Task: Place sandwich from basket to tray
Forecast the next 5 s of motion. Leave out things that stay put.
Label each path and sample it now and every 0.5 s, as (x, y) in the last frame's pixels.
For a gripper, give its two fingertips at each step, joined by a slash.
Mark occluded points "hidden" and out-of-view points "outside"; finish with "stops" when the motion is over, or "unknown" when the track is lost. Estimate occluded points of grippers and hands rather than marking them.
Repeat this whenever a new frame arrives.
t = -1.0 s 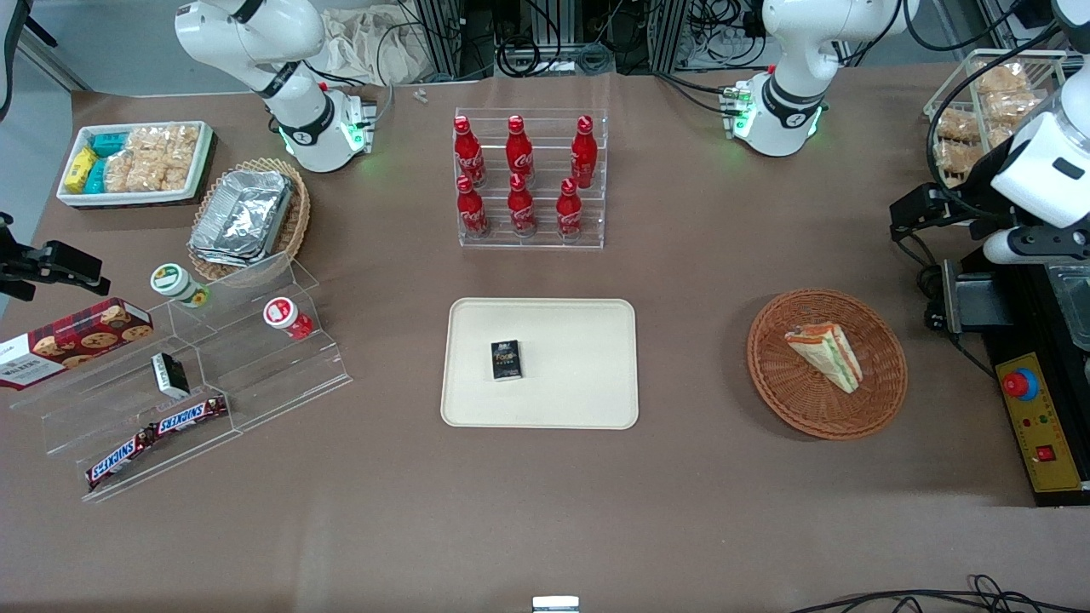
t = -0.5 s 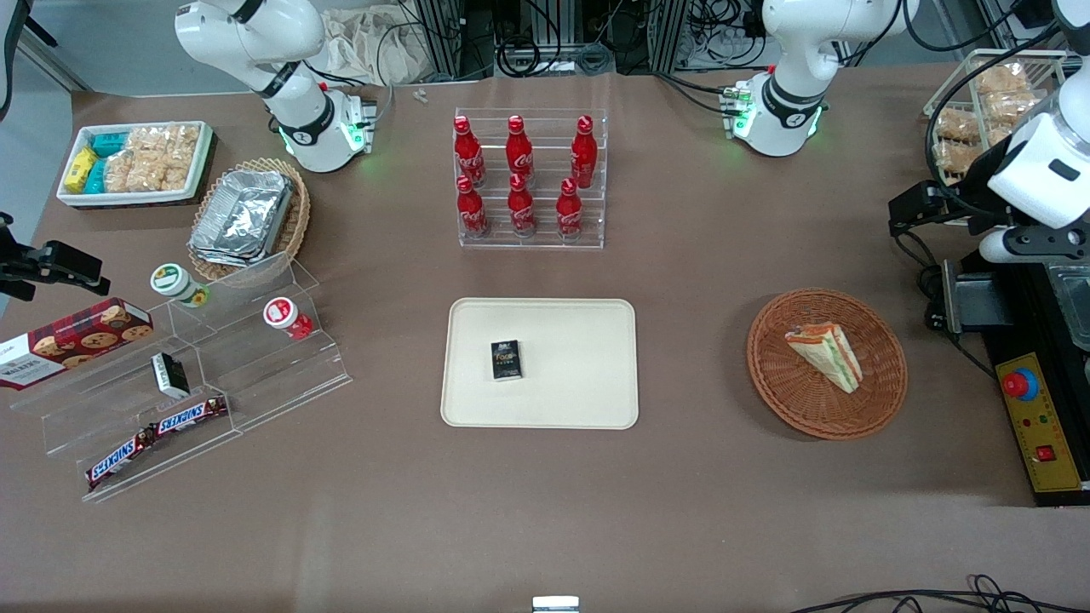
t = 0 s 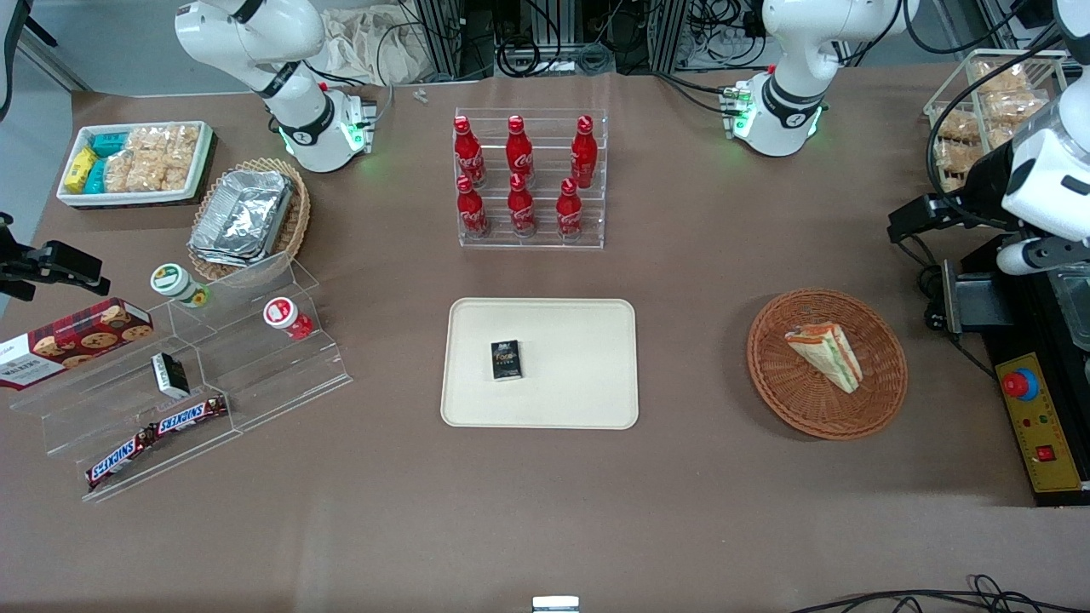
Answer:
wrapped triangular sandwich: (828, 354) (828, 354) (828, 354) (828, 354) (828, 354) (828, 354) (846, 342) (819, 315) (719, 308) (638, 327) (613, 346)
gripper: (896, 246)/(961, 232) (880, 285)/(932, 256) (852, 332)/(891, 296) (824, 356)/(858, 321) (819, 366)/(849, 333) (815, 367)/(841, 339) (834, 353)/(843, 343) (830, 308)/(840, 303) (712, 297)/(723, 295) (627, 310)/(637, 310) (607, 335)/(616, 336)

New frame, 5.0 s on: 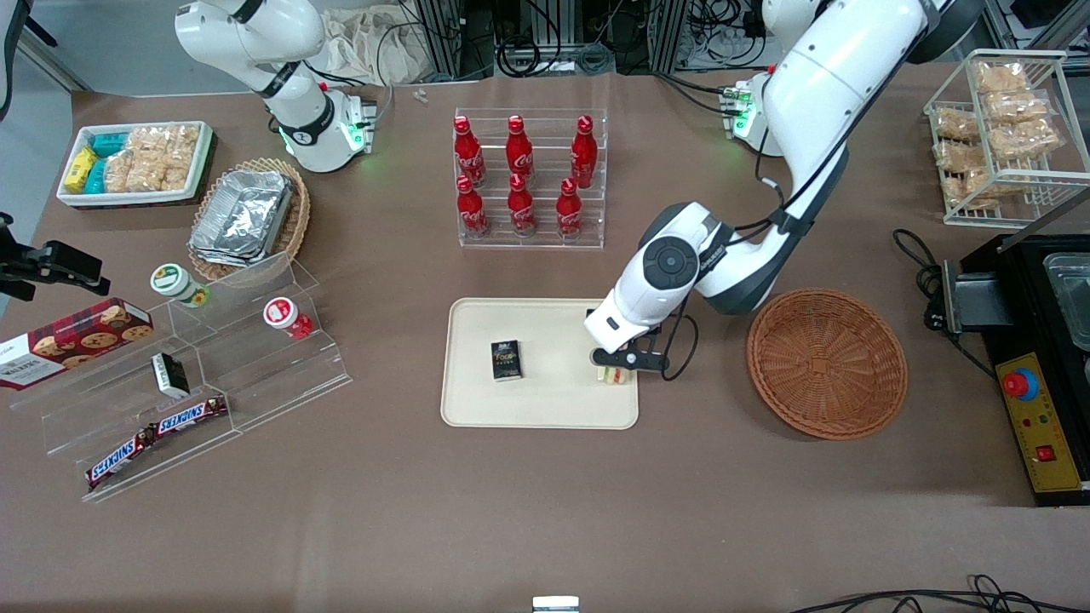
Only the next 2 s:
gripper: (607, 337)/(617, 338) (604, 343)/(622, 345) (587, 353)/(633, 355) (652, 362)/(708, 354) (787, 316)/(850, 308)

